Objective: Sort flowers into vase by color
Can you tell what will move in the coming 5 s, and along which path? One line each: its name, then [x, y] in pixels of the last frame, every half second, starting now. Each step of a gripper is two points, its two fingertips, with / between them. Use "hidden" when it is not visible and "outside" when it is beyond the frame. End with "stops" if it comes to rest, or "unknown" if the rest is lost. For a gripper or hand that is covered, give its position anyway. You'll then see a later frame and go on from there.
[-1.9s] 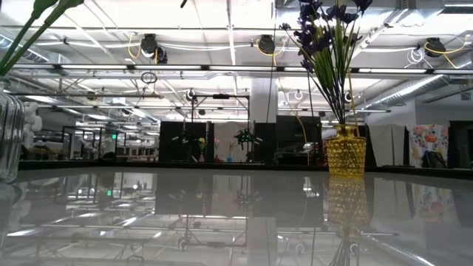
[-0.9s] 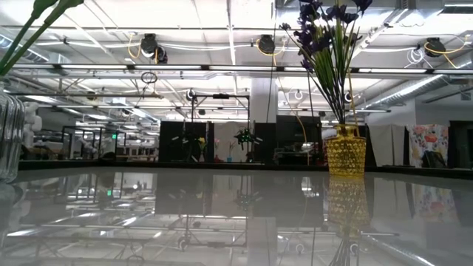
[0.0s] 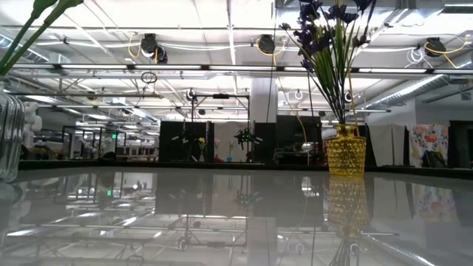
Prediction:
purple flower bunch: [369, 10] [373, 18] [378, 25] [380, 30] [381, 34] [382, 38] [381, 45] [380, 52] [380, 56] [382, 58] [387, 59]
yellow glass vase: [346, 152] [346, 152] [346, 152] [347, 152] [349, 152] [351, 151] [354, 151] stops
robot's right gripper: outside outside [381, 18]/[381, 18] [373, 31]/[373, 31] [370, 38]/[370, 38] [370, 50]/[370, 50] [365, 61]/[365, 61] [363, 73]/[364, 74] [367, 75]/[367, 82] [394, 48]/[390, 66] [453, 8]/[433, 37]

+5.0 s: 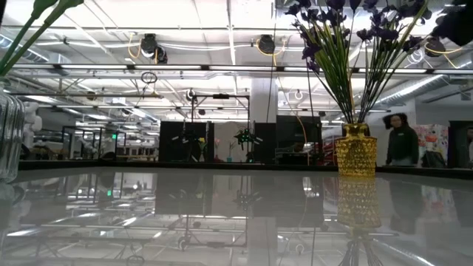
robot's left gripper: outside outside outside outside [193, 13]/[194, 7] [193, 15]/[193, 8] [193, 13]/[193, 5] [193, 13]/[193, 6] [192, 15]/[192, 8] [173, 32]/[173, 25] [145, 10]/[142, 1]
robot's right gripper: [453, 8]/[433, 37] outside outside outside outside outside outside [385, 37]/[385, 37] [375, 63]/[375, 63] stops

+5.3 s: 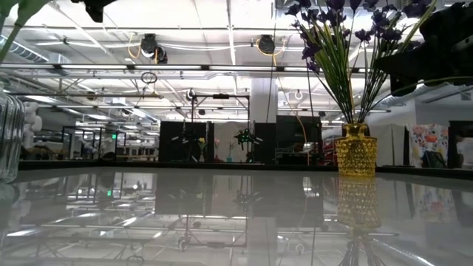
robot's left gripper: outside [132, 15]/[132, 12] [131, 58]/[131, 58] [126, 75]/[126, 75] [125, 86]/[125, 86] [123, 89]/[123, 89] [123, 91]/[123, 91] [122, 94]/[122, 94] stops
robot's right gripper: [374, 64]/[374, 64] [374, 64]/[374, 64] [374, 63]/[374, 63] [374, 64]/[374, 64] [384, 63]/[384, 63] [407, 54]/[407, 54] [457, 41]/[457, 41] outside outside [454, 71]/[454, 71] [404, 87]/[404, 87]

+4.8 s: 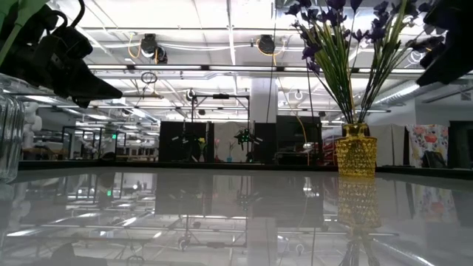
robot's left gripper: [121, 96]/[121, 96] [121, 96]/[121, 96] [122, 93]/[122, 93] [122, 92]/[122, 91] [124, 86]/[124, 86] [123, 73]/[123, 73] [122, 76]/[122, 76] [123, 64]/[123, 64] [121, 66]/[121, 66] stops
robot's right gripper: [417, 82]/[417, 82] [402, 83]/[402, 83] [399, 65]/[399, 65] [384, 69]/[384, 69] [374, 62]/[374, 62] [388, 53]/[388, 53] [383, 56]/[383, 56] stops

